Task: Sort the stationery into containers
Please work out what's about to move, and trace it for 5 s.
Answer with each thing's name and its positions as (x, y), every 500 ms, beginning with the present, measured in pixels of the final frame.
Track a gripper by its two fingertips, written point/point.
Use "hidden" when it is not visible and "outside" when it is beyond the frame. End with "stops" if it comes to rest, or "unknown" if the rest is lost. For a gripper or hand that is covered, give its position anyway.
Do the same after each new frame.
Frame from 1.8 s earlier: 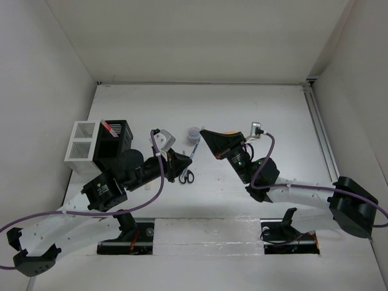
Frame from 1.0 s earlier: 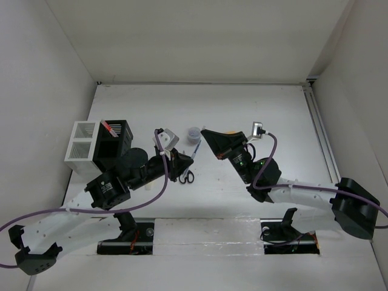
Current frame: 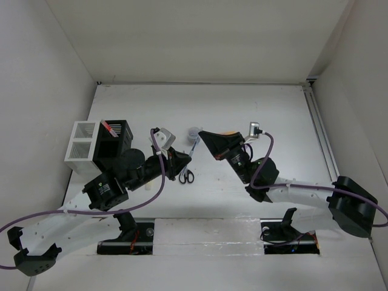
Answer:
blue pen: (192, 150) (191, 150) (190, 151) (190, 150) (190, 150) (190, 150) (190, 150) (189, 150) (191, 149) (192, 145) (187, 138)
robot's left gripper: (189, 156)/(191, 157) (189, 155)/(190, 156) (188, 155)/(189, 156) (189, 152)/(190, 153) (190, 150)/(192, 151) (190, 150)/(192, 151) (190, 150)/(191, 151) (188, 152)/(190, 153) (190, 151)/(191, 152) (191, 146)/(193, 147) (190, 142)/(192, 143)
robot's right gripper: (200, 131)/(200, 131) (198, 133)/(199, 133) (195, 135)/(195, 135) (194, 134)/(195, 134) (194, 133)/(194, 132) (193, 133)/(194, 133) (193, 133)/(193, 133) (191, 135)/(191, 135) (192, 136)/(192, 135) (188, 142)/(189, 139) (190, 148)/(192, 140)

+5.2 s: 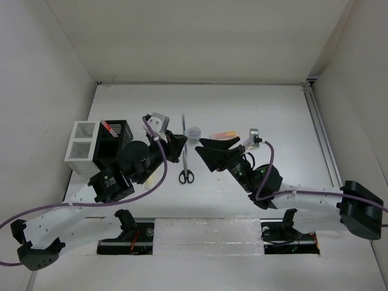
blue pen: (184, 134) (174, 119) hidden (109, 114) (111, 118) (112, 124) (113, 129) hidden (112, 131) stops
robot's left gripper: (184, 136)/(186, 136) (163, 112)/(164, 111) (107, 103)/(109, 102) (106, 114)/(108, 113) (107, 119)/(108, 118) (112, 125)/(113, 124) (109, 126)/(117, 120) (104, 110)/(127, 95) (131, 117)/(157, 110) (156, 127)/(180, 125) (180, 124)/(202, 123)
robot's right gripper: (196, 146)/(200, 139) (213, 149)/(221, 145) (219, 152)/(227, 148) (219, 156)/(228, 152) (223, 156)/(231, 151) (227, 157)/(234, 152) (225, 158)/(233, 152) (222, 157)/(232, 152) (237, 147)/(252, 146) (242, 149)/(260, 149) (240, 150)/(259, 149)

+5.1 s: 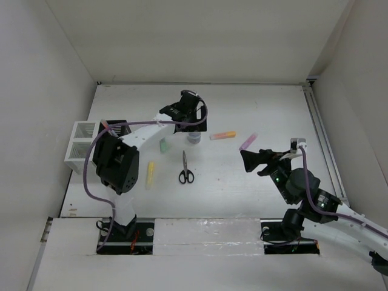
small round clear jar: (194, 135) (194, 135) (194, 135) (193, 135) (184, 118) hidden hidden hidden hidden hidden hidden
robot's left gripper: (182, 129)/(203, 129) (186, 131)/(207, 131) (187, 135)/(203, 135) (189, 136)/(200, 136) (177, 118)/(189, 117) (83, 112)/(93, 102) (76, 127)/(84, 116) (82, 130)/(89, 120) (81, 133)/(87, 122) (83, 134)/(89, 124) (80, 135)/(90, 120)
robot's right gripper: (242, 150)/(260, 149) (242, 150)/(260, 150) (242, 151)/(260, 150) (242, 151)/(260, 150) (243, 151)/(260, 150) (240, 152)/(257, 150) (233, 154)/(251, 150) (230, 155)/(248, 151) (227, 155)/(245, 150) stops

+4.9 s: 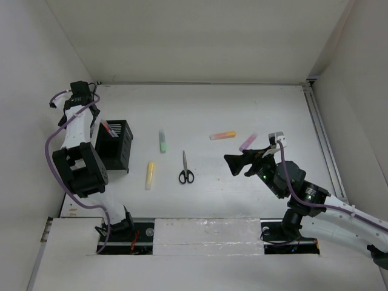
black-handled scissors: (186, 170) (186, 170) (186, 170) (186, 170) (186, 170) (186, 170) (186, 170) (186, 170) (185, 170) (187, 170) (200, 160)
robot's left gripper: (81, 135)/(90, 121) (75, 120)/(89, 99) (139, 110)/(162, 99) (170, 158)/(193, 154) (163, 174)/(186, 169) (150, 175)/(172, 165) (145, 163)/(169, 154) (142, 162)/(166, 154) (140, 162)/(165, 154) (140, 162)/(164, 154) (156, 162)/(180, 156)
robot's right gripper: (225, 154)/(243, 150) (225, 154)/(243, 149) (246, 143)/(268, 144) (244, 145)/(267, 143) (218, 152)/(239, 147) (193, 168)/(208, 161) (189, 169)/(202, 164) (190, 171)/(202, 166) (189, 175)/(197, 171) (195, 173)/(195, 173) (208, 163)/(209, 163)

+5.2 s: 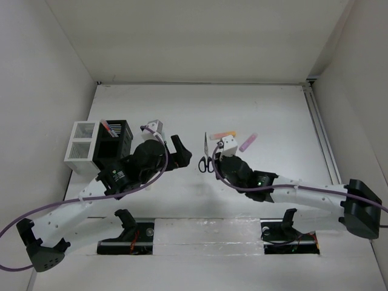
black-handled scissors: (206, 155) (208, 148) (204, 153) (202, 154) (201, 154) (198, 154) (181, 147) (142, 134) hidden hidden (80, 125)
robot's left gripper: (168, 157)/(191, 153) (186, 145)/(206, 145) (197, 141)/(211, 143) (201, 143)/(209, 144) (198, 136)/(207, 137) (202, 137)/(203, 137) (190, 133)/(191, 133) (139, 119)/(140, 118) (95, 126)/(96, 125) (75, 115)/(76, 114) (73, 123)/(74, 122)
robot's right gripper: (214, 161)/(214, 161) (216, 154)/(216, 154) (212, 158)/(212, 158) (210, 159)/(210, 159) (207, 160)/(207, 160) (208, 159)/(208, 159) (207, 164)/(223, 148) (218, 162)/(234, 147) (211, 167)/(227, 152) (204, 172)/(219, 156) (200, 174)/(214, 157)

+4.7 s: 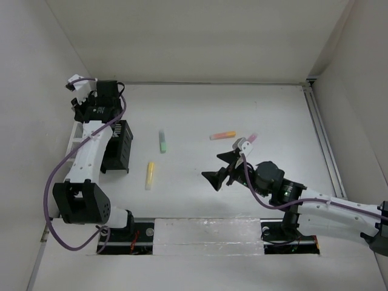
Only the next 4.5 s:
black-handled scissors: (83, 123) (78, 127) (74, 131) (71, 134) (70, 136) (70, 138) hidden hidden hidden (82, 149)
robot's left gripper: (75, 118)/(76, 118) (67, 118)/(68, 117) (61, 118)/(62, 117) (60, 126)/(61, 126) (62, 129)/(63, 128) (57, 133)/(58, 131) (57, 138)/(60, 131) (54, 134)/(66, 112) (99, 106)/(123, 94) (153, 154)/(175, 152)
robot's right gripper: (202, 172)/(216, 155) (198, 175)/(212, 158) (193, 177)/(207, 161) (193, 178)/(206, 162) (193, 177)/(206, 161) (192, 178)/(206, 162) (192, 180)/(205, 163) (191, 177)/(205, 161) (191, 160)/(211, 150) (217, 138)/(240, 137)

